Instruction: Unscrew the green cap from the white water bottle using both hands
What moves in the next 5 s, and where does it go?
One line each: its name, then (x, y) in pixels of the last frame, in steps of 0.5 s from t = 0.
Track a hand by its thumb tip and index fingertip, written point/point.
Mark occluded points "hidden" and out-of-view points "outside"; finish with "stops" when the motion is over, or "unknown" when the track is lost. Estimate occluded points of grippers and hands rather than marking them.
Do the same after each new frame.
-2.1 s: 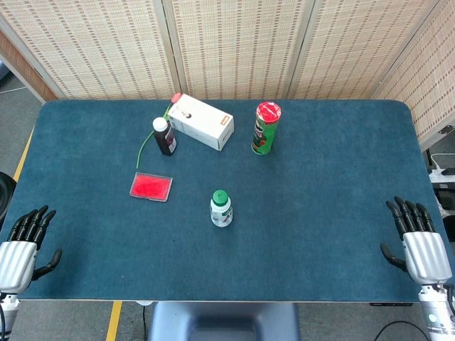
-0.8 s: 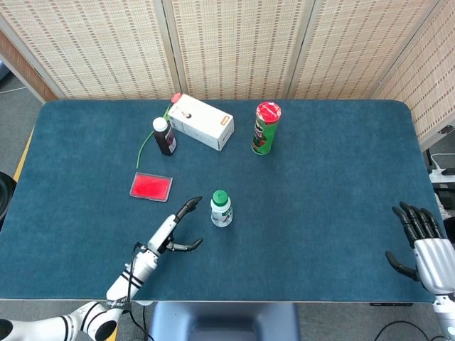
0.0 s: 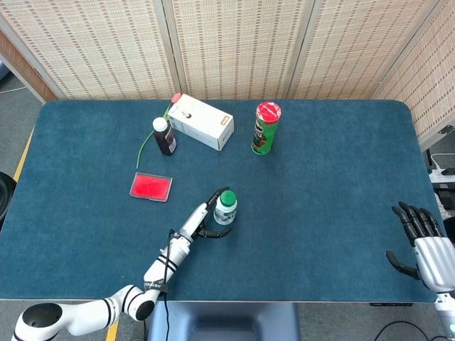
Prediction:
white plastic bottle: (225, 210) (230, 210) (232, 206) (224, 206) (236, 234) (243, 229) (244, 220) (244, 217) (245, 217) (245, 219) (246, 222)
green bottle cap: (227, 198) (242, 202) (238, 187) (218, 182) (243, 221) (252, 215) (254, 206) (253, 202) (251, 203) (248, 208) (246, 213)
left robot hand: (231, 228)/(225, 190) (235, 224)/(238, 190) (237, 214)/(230, 193) (231, 213)/(218, 197) (244, 244)/(236, 216) (252, 240)/(243, 212) (252, 231)/(245, 203) (253, 228)/(245, 200) (254, 227)/(245, 200) (254, 228)/(246, 201) (256, 230)/(247, 203)
right robot hand: (387, 252)/(392, 207) (390, 250)/(395, 206) (387, 251)/(392, 206) (376, 252)/(377, 209) (332, 239)/(319, 207) (294, 229)/(278, 206) (282, 225)/(267, 202) (275, 219)/(262, 198) (271, 217)/(258, 196) (267, 221)/(252, 198) (265, 225)/(249, 202)

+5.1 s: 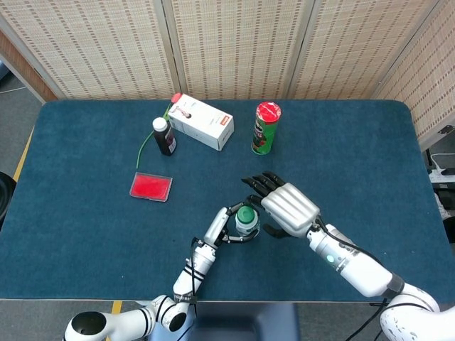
green bottle cap: (246, 215) (254, 216) (255, 213) (252, 212) (253, 216) (254, 219) (255, 222) (254, 217) (250, 218) (252, 223) (255, 224)
left robot hand: (257, 231)/(247, 204) (258, 236)/(250, 208) (257, 235)/(249, 208) (255, 234)/(247, 206) (258, 236)/(253, 209) (260, 238)/(255, 211) (258, 241)/(255, 212) (256, 238)/(252, 210) (253, 238)/(252, 211) (252, 242)/(255, 215) (252, 243)/(256, 215)
right robot hand: (264, 226)/(248, 202) (266, 226)/(248, 203) (271, 226)/(253, 203) (275, 227)/(257, 204) (273, 229)/(254, 205) (271, 232)/(252, 206) (270, 234)/(252, 208) (267, 240)/(248, 216) (270, 236)/(252, 213) (274, 231)/(257, 208) (275, 233)/(258, 210)

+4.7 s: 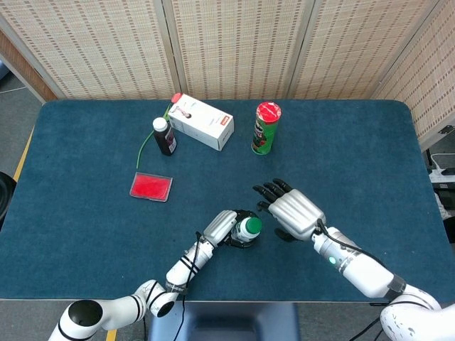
green bottle cap: (254, 225) (255, 224) (255, 224) (255, 222) (253, 217) (252, 217) (252, 217) (254, 219) (253, 216) stops
right robot hand: (275, 230)/(258, 208) (275, 235)/(257, 212) (269, 241)/(250, 218) (267, 240)/(246, 216) (274, 232)/(253, 205) (272, 239)/(251, 212) (276, 233)/(254, 206) (273, 237)/(249, 210) (269, 242)/(246, 217) (277, 228)/(256, 202) (273, 236)/(251, 210)

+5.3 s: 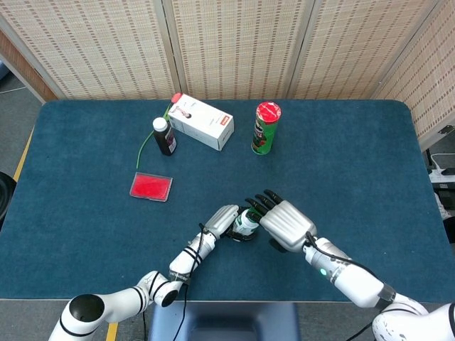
white plastic bottle: (246, 224) (245, 222) (245, 223) (246, 224) (246, 224) (245, 224) (240, 218) (231, 211) (222, 211) (221, 217) (217, 220)
green bottle cap: (254, 215) (253, 211) (253, 214) (254, 215) (254, 217) (254, 226) hidden hidden hidden hidden hidden
left robot hand: (254, 235)/(252, 210) (253, 233)/(251, 208) (254, 234)/(252, 209) (255, 235)/(252, 209) (255, 236)/(252, 210) (254, 236)/(252, 210) (248, 230)/(245, 205) (239, 224)/(237, 201) (229, 224)/(231, 195) (221, 229)/(231, 190) (213, 227)/(229, 189)
right robot hand: (270, 240)/(247, 215) (277, 239)/(257, 212) (264, 227)/(246, 202) (263, 225)/(246, 201) (261, 225)/(245, 202) (260, 225)/(246, 203) (276, 218)/(259, 188) (296, 214)/(276, 175) (312, 216)/(292, 176) (313, 217)/(293, 178) (314, 220)/(294, 181)

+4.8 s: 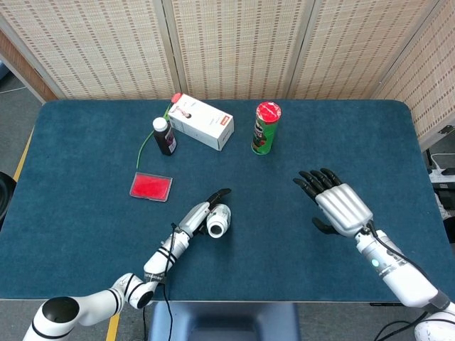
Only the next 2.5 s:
white plastic bottle: (218, 220) (214, 219) (223, 222) (237, 211) stops
left robot hand: (215, 229)/(230, 190) (209, 224)/(227, 185) (208, 218)/(223, 189) (194, 219)/(210, 186) (138, 247)/(146, 210) (98, 266)/(102, 229)
right robot hand: (314, 219)/(294, 180) (314, 222)/(294, 183) (316, 226)/(296, 187) (326, 226)/(308, 186) (373, 239)/(369, 197) (393, 254)/(397, 213)

